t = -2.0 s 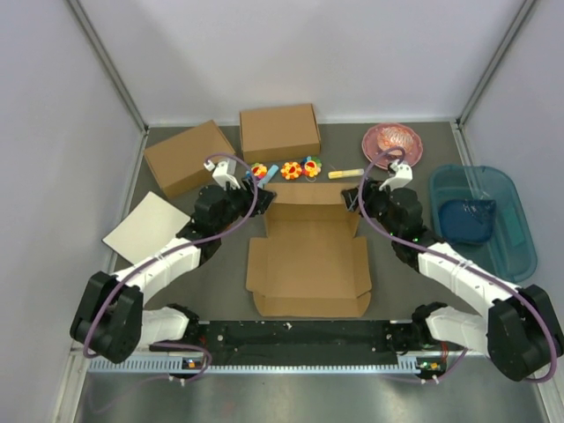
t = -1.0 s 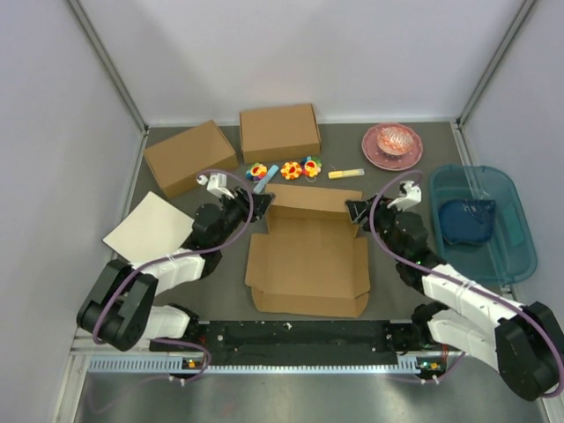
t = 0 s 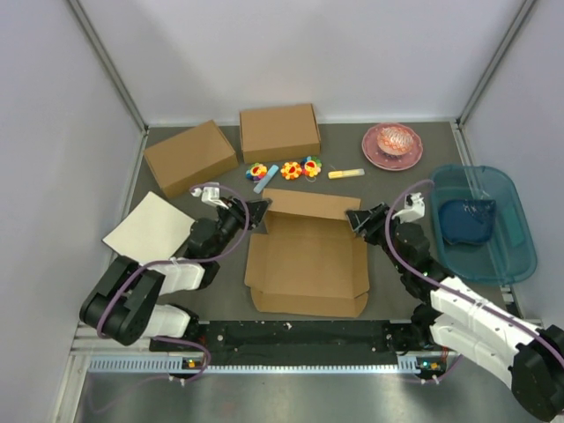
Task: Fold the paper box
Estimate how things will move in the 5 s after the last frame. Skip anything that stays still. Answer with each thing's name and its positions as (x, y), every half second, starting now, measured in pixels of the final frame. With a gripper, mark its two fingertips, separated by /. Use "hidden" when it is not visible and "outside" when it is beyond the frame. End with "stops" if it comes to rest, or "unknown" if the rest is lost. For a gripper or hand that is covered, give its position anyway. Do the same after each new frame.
brown cardboard box with hinged lid: (308, 254) (309, 251) (309, 251) (309, 251) (309, 250) (309, 250) (312, 248) (293, 212) (280, 172) (313, 174) (319, 186)
robot's left gripper: (263, 203)/(270, 202) (265, 200)/(274, 198) (261, 202)/(275, 198) (249, 204)/(270, 200) (224, 200)/(247, 195) (193, 237)/(215, 227) (191, 242)/(213, 231) (186, 241)/(209, 229) (163, 226)/(187, 214) (176, 227)/(197, 217) (193, 236)/(213, 226)
robot's right gripper: (348, 213)/(361, 219) (352, 200)/(370, 205) (354, 200)/(375, 205) (357, 187)/(387, 188) (318, 199)/(349, 181) (310, 215)/(323, 192) (315, 195)/(317, 189) (322, 181)/(322, 181) (385, 149)/(386, 149) (377, 217)/(377, 217) (361, 258)/(361, 258)

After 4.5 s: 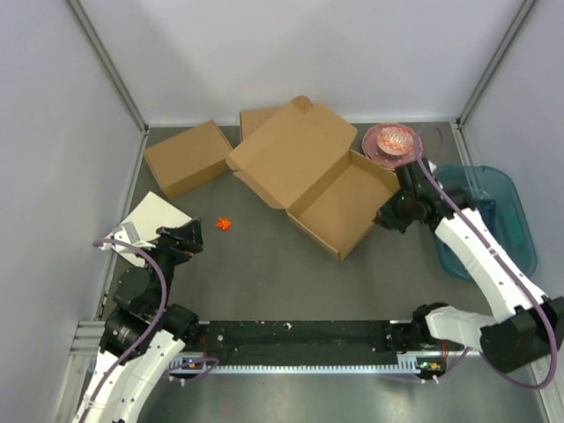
brown cardboard box with hinged lid: (315, 174) (319, 187) (323, 200) stops
robot's left gripper: (176, 228)/(198, 217) (194, 236)/(214, 226) (192, 240)/(213, 229) (195, 243)/(220, 229) (213, 231)/(232, 219) (213, 224)/(224, 213) (212, 228)/(222, 217) (214, 223)/(222, 213) (217, 222)/(222, 217) (219, 222)/(221, 220) (221, 223)/(221, 223)
robot's right gripper: (376, 220)/(376, 220) (359, 257)/(359, 258) (341, 235)/(356, 257) (342, 266)/(366, 271) (345, 257)/(366, 256) (340, 251)/(361, 248) (339, 249)/(360, 245) (341, 251)/(361, 247) stops

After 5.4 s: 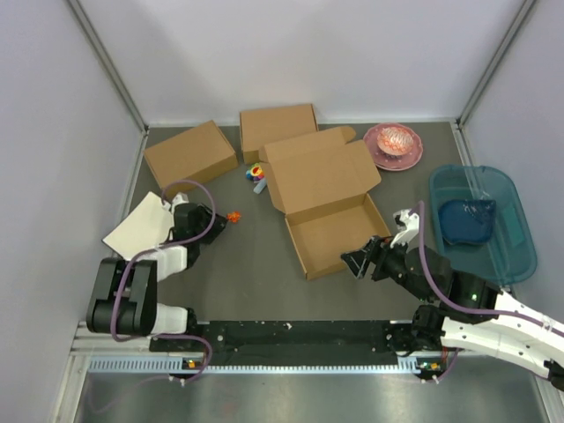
robot's left gripper: (219, 227)/(226, 219) (221, 209)/(240, 200) (215, 221)/(236, 216) (223, 217)/(242, 213) (227, 217)/(240, 215) (223, 216)/(236, 214) (265, 198)/(280, 200) (329, 220)/(343, 226) (334, 225)/(346, 231) (326, 220)/(345, 227) (286, 222)/(309, 226)
robot's right gripper: (342, 254)/(361, 250) (339, 255)/(359, 251) (339, 255)/(359, 250) (339, 255)/(360, 250) (342, 253)/(362, 248) (343, 253)/(363, 248) (346, 245)/(367, 239) (370, 238)/(392, 234) (376, 241)/(399, 237) (377, 240)/(400, 237) (390, 231)/(417, 235)

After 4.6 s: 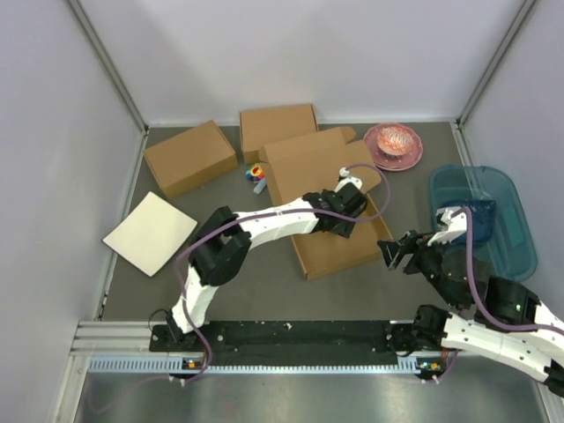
brown cardboard box with hinged lid: (326, 200) (325, 200) (324, 200) (323, 200) (314, 203) (316, 207) (316, 207) (316, 207) (316, 208) (315, 222) (311, 226)
small orange toy: hidden hidden hidden (329, 226) (312, 231) (311, 234) (311, 234) (311, 234) (311, 235) (312, 247) (307, 252)
robot's left gripper: (324, 220)/(343, 228) (269, 231)/(291, 234) (230, 259)/(248, 257) (223, 262)/(241, 260) (233, 260)/(252, 258) (220, 218)/(251, 216) (248, 166)/(274, 165) (245, 173)/(267, 171) (260, 175)/(271, 173) (267, 188)/(267, 188) (260, 193)/(260, 193)
robot's right gripper: (379, 239)/(403, 236) (389, 228)/(415, 234) (372, 209)/(395, 212) (368, 214)/(381, 214) (356, 230)/(362, 229) (353, 253)/(364, 252) (345, 226)/(372, 224) (350, 212)/(378, 210) (351, 213)/(378, 211) (354, 210)/(382, 209) (360, 207)/(388, 207)

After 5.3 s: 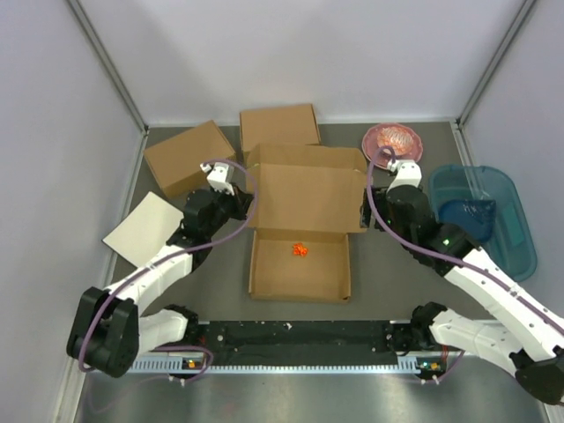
brown cardboard box with hinged lid: (305, 220) (300, 218) (297, 217) (299, 218) (299, 218) (299, 218) (298, 218) (294, 223) stops
small orange toy: (300, 249) (296, 243) (293, 238) (297, 240) (298, 241) (298, 241) (298, 241) (294, 238) (293, 233) (299, 229) (298, 228)
robot's left gripper: (253, 194)/(253, 194) (244, 199)/(244, 199) (244, 197)/(244, 197) (246, 199)/(246, 199) (246, 200)/(246, 200) (246, 199)/(246, 199) (247, 198)/(247, 198) (246, 197)/(247, 197) (242, 197)/(247, 198) (240, 190)/(253, 194) (243, 192)/(257, 197)
robot's right gripper: (363, 207)/(392, 206) (354, 207)/(383, 202) (352, 203)/(380, 195) (343, 199)/(369, 190) (339, 195)/(360, 188) (349, 188)/(354, 186) (345, 199)/(347, 198) (345, 208)/(345, 208) (349, 215)/(349, 215) stops

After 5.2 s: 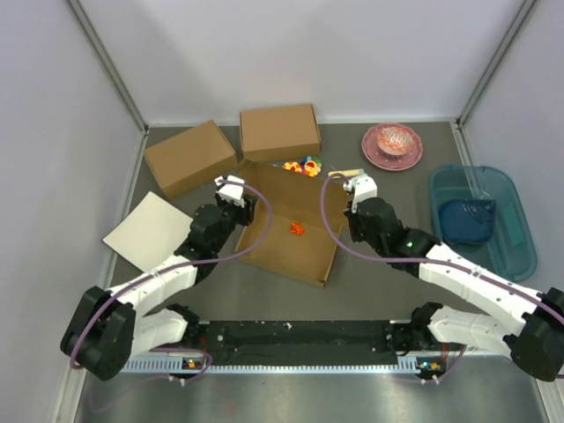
brown cardboard box with hinged lid: (293, 223) (291, 222) (286, 219) (285, 219) (284, 219) (283, 220) (282, 220) (284, 223) (289, 229) (294, 234) (293, 237)
small orange toy: (297, 228) (296, 228) (290, 230) (288, 230) (289, 228) (288, 229) (287, 230) (288, 231) (291, 235) (296, 239) (293, 241)
robot's left gripper: (243, 191)/(255, 196) (252, 183)/(252, 183) (254, 191)/(254, 191) (260, 199)/(260, 199) (218, 185)/(246, 190) (222, 192)/(247, 201) (238, 182)/(250, 187) (242, 186)/(242, 186) (245, 200)/(245, 200) (247, 209)/(247, 209) (243, 216)/(243, 216)

